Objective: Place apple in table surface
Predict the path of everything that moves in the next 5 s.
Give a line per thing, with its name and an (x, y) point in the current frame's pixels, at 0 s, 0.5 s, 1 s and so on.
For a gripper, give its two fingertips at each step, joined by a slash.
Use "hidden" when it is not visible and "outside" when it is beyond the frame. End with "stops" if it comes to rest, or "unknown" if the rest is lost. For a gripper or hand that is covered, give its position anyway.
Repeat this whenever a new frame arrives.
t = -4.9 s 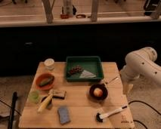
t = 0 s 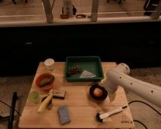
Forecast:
robot's right gripper: (111, 101)/(100, 86) (112, 101)/(100, 87) (111, 101)/(99, 87) (110, 100)/(98, 86) (105, 98)/(96, 88) (105, 99)/(93, 86) (104, 98)/(93, 86) (104, 98)/(94, 86) (104, 99)/(94, 86) (104, 100)/(95, 88) (100, 96)/(96, 92)

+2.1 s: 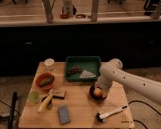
red-yellow apple: (98, 92) (98, 92) (98, 92) (98, 92) (98, 92) (99, 92) (99, 92) (99, 89) (97, 88) (94, 92) (91, 95)
robot's right gripper: (105, 99)/(95, 87) (104, 99)/(93, 86) (104, 98)/(94, 86) (104, 98)/(94, 86) (104, 99)/(95, 87) (103, 100)/(95, 89) (99, 95)/(97, 92) (98, 90)/(98, 89) (96, 87)/(95, 87) (91, 91)/(90, 91) (87, 95)/(87, 95)

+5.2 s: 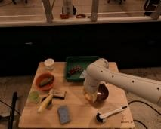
red-yellow apple: (90, 96) (87, 98) (85, 99) (83, 101) (83, 101) (83, 101) (82, 102) (77, 102) (75, 107) (76, 114) (74, 115)
robot's right gripper: (87, 96)/(86, 96) (84, 99)/(83, 98) (82, 100)/(81, 99) (81, 101)/(80, 100) (81, 101)/(80, 100) (81, 101)/(80, 101) (84, 103)/(78, 100) (83, 107)/(68, 99) (81, 107)/(65, 100) (81, 107)/(64, 100) (81, 106)/(64, 99)

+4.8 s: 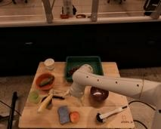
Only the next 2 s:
red-yellow apple: (74, 117) (74, 113) stops

